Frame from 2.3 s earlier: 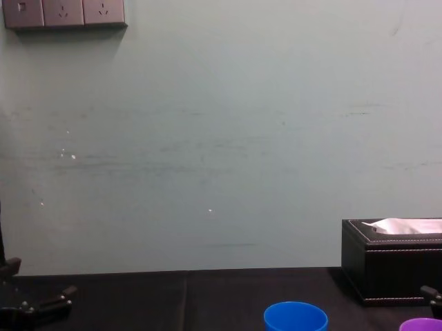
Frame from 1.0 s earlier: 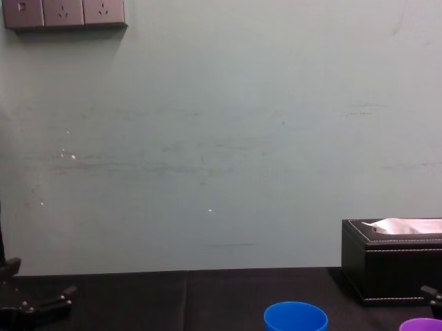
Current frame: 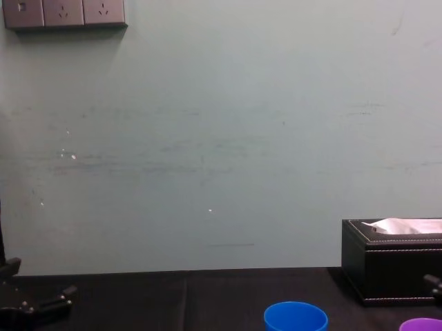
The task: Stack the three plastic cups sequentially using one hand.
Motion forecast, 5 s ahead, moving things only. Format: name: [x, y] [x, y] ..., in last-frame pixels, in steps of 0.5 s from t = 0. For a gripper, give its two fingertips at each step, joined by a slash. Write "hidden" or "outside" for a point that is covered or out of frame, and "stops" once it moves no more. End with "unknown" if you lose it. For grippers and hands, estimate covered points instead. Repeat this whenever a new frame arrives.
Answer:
purple plastic cup: [423, 327] [423, 327] [423, 327] [423, 327] [423, 327] [423, 327] [423, 327] [424, 326] [424, 325] [393, 301] [354, 271]

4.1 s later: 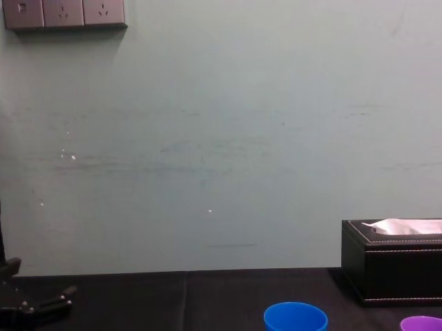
purple plastic cup: [424, 325] [385, 295] [347, 265] [314, 243] [307, 255] [299, 267] [292, 278] [293, 285] [294, 289] [295, 312] [296, 317]
right gripper: outside outside outside [297, 247]/[324, 231] [290, 261]/[316, 242] [282, 274]/[309, 254] [276, 285]/[302, 264] [276, 294]/[303, 271] [277, 298]/[304, 275] [274, 301]/[311, 272] [290, 270]/[329, 242]

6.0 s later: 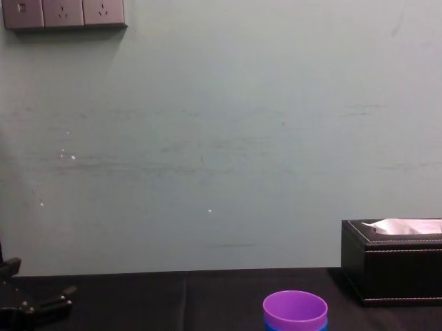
lime green plastic cup: hidden hidden hidden hidden hidden hidden hidden hidden [347, 327] [346, 282] [313, 245]
right gripper: outside outside outside outside outside outside outside outside outside [316, 282]/[354, 262] [285, 253]/[320, 235]

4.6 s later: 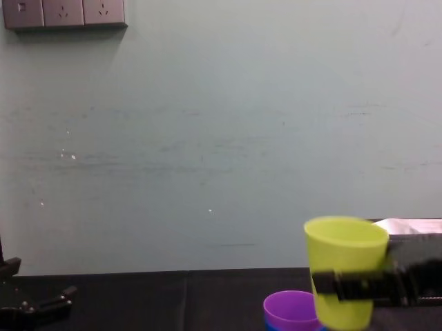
lime green plastic cup: [345, 270] [305, 239] [292, 250] [292, 263] [292, 271] [294, 285] [294, 294] [295, 310] stops
right gripper: [316, 282]/[354, 262] [277, 246]/[311, 228] [266, 257]/[297, 238] [266, 270]/[296, 251] [267, 279]/[297, 259] [269, 294]/[298, 273] [269, 297]/[303, 272] [269, 270]/[308, 245] [318, 270]/[368, 251] [354, 280]/[411, 265] [351, 293]/[407, 277]

